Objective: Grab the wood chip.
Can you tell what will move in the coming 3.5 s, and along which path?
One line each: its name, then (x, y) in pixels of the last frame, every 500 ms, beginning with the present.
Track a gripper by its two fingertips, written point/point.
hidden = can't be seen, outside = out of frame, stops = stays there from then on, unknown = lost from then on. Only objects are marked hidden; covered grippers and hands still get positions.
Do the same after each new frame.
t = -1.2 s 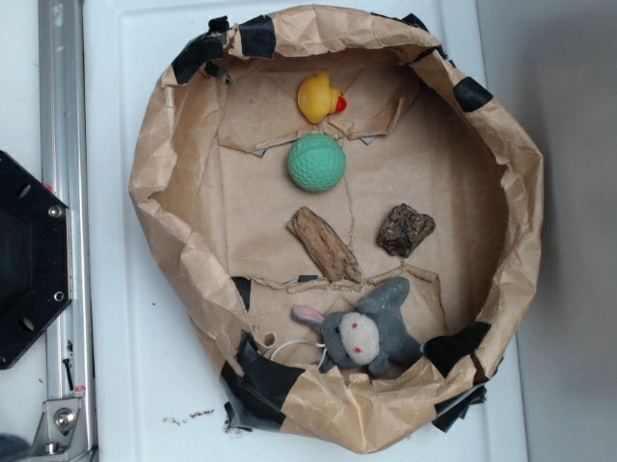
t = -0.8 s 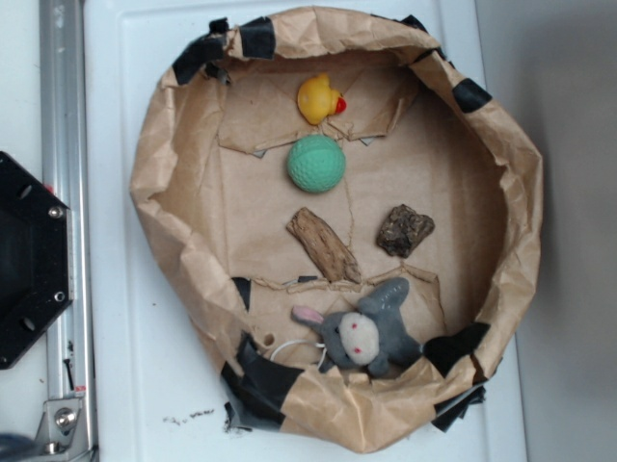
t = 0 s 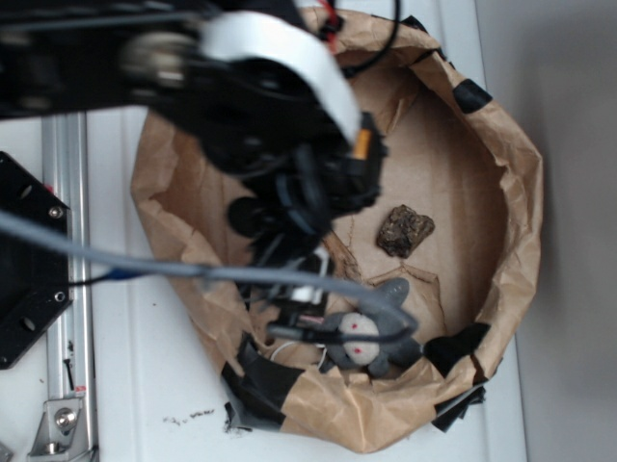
brown wood chip: (324, 244) (324, 244) (324, 244) (324, 244) hidden hidden hidden (310, 181)
robot's right gripper: (339, 151)/(321, 262) (353, 151)/(336, 253) (367, 162)/(334, 246) (361, 211)/(304, 279) (362, 204)/(314, 259) (350, 210)/(322, 248) (338, 175)/(326, 230) (312, 143)/(326, 207)

